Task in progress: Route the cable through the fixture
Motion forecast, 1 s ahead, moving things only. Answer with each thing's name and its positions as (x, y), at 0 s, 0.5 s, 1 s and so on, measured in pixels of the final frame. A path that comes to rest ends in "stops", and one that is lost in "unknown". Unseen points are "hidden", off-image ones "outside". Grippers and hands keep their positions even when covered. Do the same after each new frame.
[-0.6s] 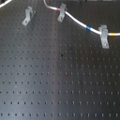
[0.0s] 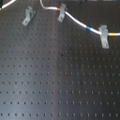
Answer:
white cable with colored bands: (69, 15) (66, 12) (64, 13)

